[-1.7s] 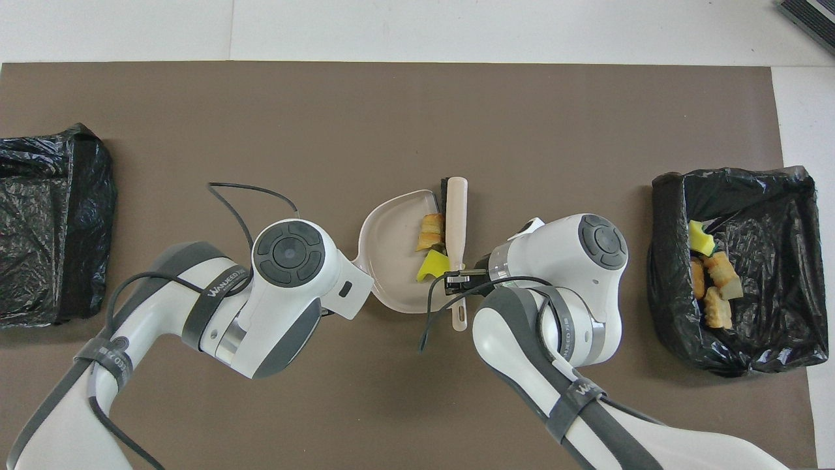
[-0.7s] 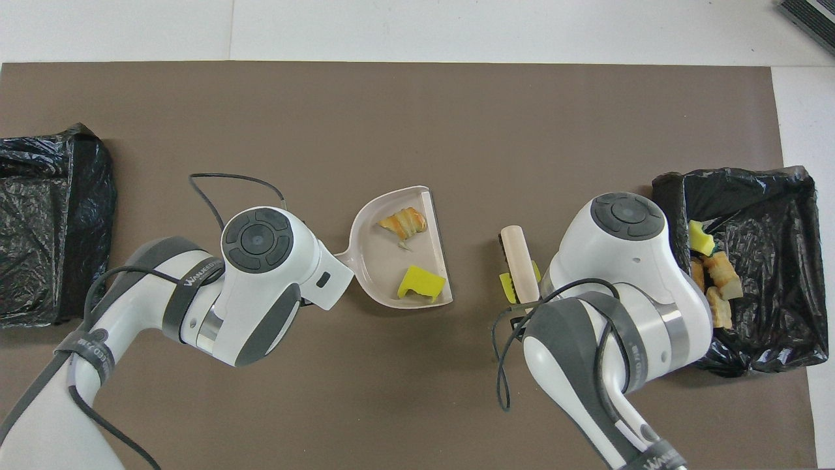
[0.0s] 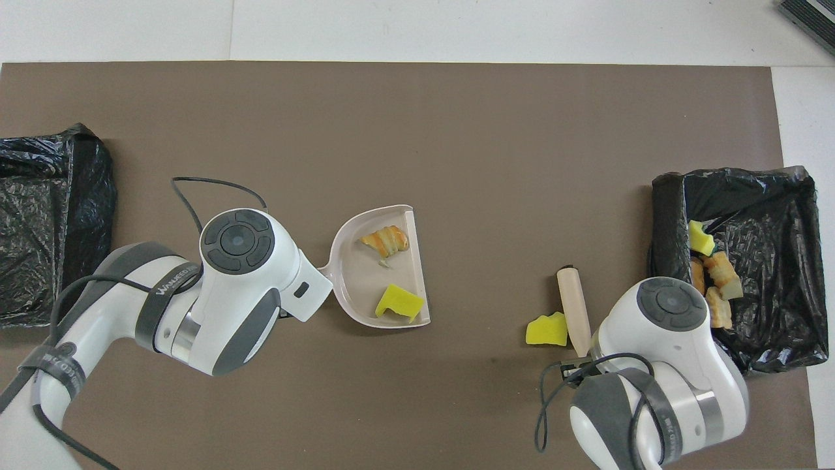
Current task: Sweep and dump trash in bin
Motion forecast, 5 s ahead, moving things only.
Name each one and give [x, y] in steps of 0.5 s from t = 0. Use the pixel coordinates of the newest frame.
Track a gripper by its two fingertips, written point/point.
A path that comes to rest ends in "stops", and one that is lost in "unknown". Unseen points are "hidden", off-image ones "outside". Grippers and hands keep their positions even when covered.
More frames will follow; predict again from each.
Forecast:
beige dustpan: [370, 268] [367, 277] [363, 286] [363, 287] [347, 306] [351, 313] [363, 301] [365, 288] [357, 278] [346, 284] [345, 304]
beige hand brush: [578, 326] [546, 324] [545, 320] [556, 336] [505, 353] [454, 308] [418, 309] [417, 310] [454, 317] [471, 325] [472, 330]
small croissant piece: [386, 242] [384, 250] [384, 259] [382, 260] [365, 276] [369, 284] [359, 272] [360, 262] [350, 251] [338, 256] [339, 274]
notched yellow sponge piece: [399, 303] [395, 312] [391, 321] [391, 322] [375, 341] [382, 347] [388, 335] [395, 326] [424, 330] [437, 325] [429, 325]
yellow sponge chunk: [547, 330] [513, 328] [496, 328] [496, 328] [478, 323] [434, 286] [392, 270] [390, 265] [383, 264] [371, 271] [374, 291]
robot's left gripper: [288, 287]/[287, 271] [287, 295]/[285, 278] [282, 298]/[282, 281] [274, 305]/[274, 288] [259, 325]/[259, 307] [271, 337]/[269, 319] [287, 319]/[285, 302] [281, 300]/[279, 283] [270, 292]/[268, 276] [254, 298]/[254, 281] [256, 320]/[256, 302]
robot's right gripper: [597, 384]/[583, 386] [544, 371]/[531, 371] [557, 375]/[542, 375] [557, 419]/[542, 418] [495, 388]/[482, 385] [438, 348]/[426, 345] [403, 351]/[391, 347] [437, 369]/[423, 368] [479, 386]/[464, 387] [491, 396]/[476, 397] [482, 384]/[468, 383]

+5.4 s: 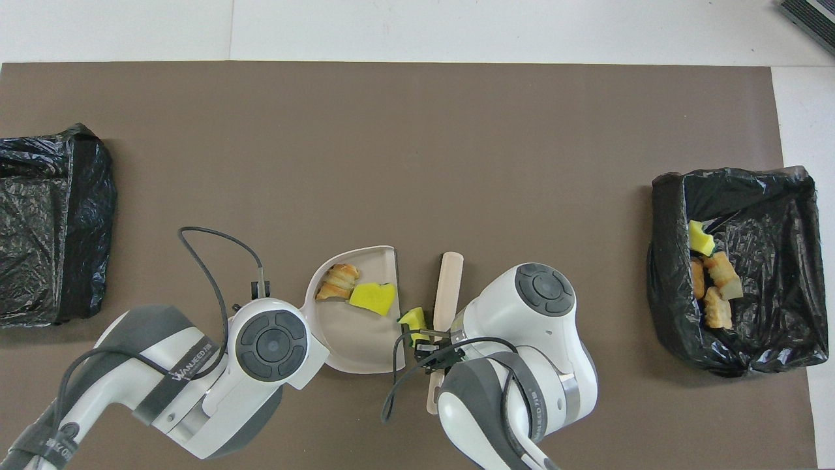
beige dustpan: [343, 311] [352, 301] [360, 291] [359, 278] [362, 273] [350, 267] [266, 242] [178, 216] [80, 203] [9, 225] [2, 227]
beige hand brush: [444, 328] [429, 317] [415, 305] [420, 301] [442, 300] [473, 303] [457, 319] [438, 335] [422, 348] stops
small croissant piece: [339, 282] [346, 272] [354, 262] [354, 251] [356, 249] [341, 239] [262, 214] [180, 188] [85, 173] [11, 190] hidden
notched yellow sponge piece: [415, 325] [401, 315] [388, 304] [410, 312] [413, 311] [400, 306] [313, 285] [223, 264] [121, 254] [37, 278] [11, 287]
yellow sponge chunk: [373, 298] [374, 293] [376, 288] [384, 277] [387, 275] [373, 268] [291, 245] [206, 222] [108, 210] [26, 233] hidden
robot's left gripper: [259, 328]/[258, 311] [270, 323]/[269, 306] [278, 308]/[277, 291] [281, 300]/[278, 284] [284, 300]/[281, 284] [266, 288]/[263, 271] [202, 248]/[201, 230] [92, 213]/[92, 193] outside outside outside
robot's right gripper: [445, 373]/[432, 370] [417, 357]/[404, 354] [405, 352]/[392, 348] [415, 348]/[400, 344] [448, 367]/[433, 366] [487, 383]/[471, 383] [470, 384]/[455, 384] [434, 399]/[419, 399] [432, 406]/[418, 406] [423, 403]/[410, 403] [434, 397]/[400, 398]

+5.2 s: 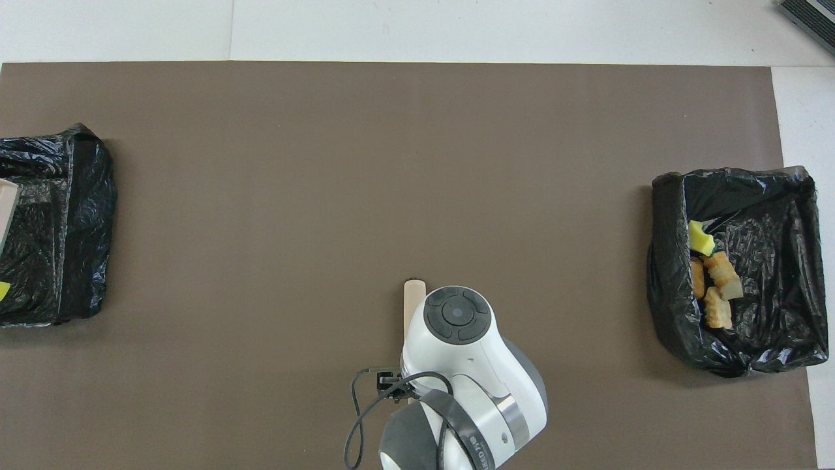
beige dustpan: [1, 225] hidden hidden hidden [68, 200] [124, 186] [190, 168] [211, 157] [334, 162] [377, 167] [378, 167]
robot's left gripper: outside outside outside outside outside [56, 222]/[49, 204] [127, 235]/[114, 222] [208, 238]/[191, 231] [315, 244]/[298, 240] [374, 246]/[357, 244] [385, 216]/[341, 217]
robot's right gripper: [461, 380]/[409, 377] [533, 316]/[478, 302] [650, 255]/[593, 241] [753, 216]/[688, 203] [808, 210]/[735, 197] [812, 200]/[737, 191] [810, 194]/[735, 185] outside/[796, 207] outside/[779, 219] outside/[773, 224] [822, 233]/[747, 230]

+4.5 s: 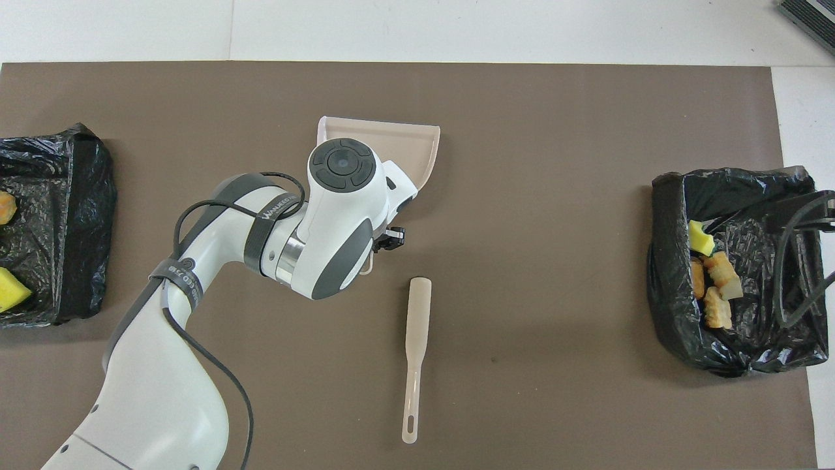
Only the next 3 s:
robot's left gripper: [374, 245]/[358, 244] [385, 215]/[339, 217] [308, 178]/[255, 184] [200, 176]/[139, 173] [105, 201]/[36, 193] [49, 247]/outside [51, 248]/outside
robot's right gripper: outside/[773, 224] [822, 233]/[747, 230] [823, 233]/[748, 231] stops

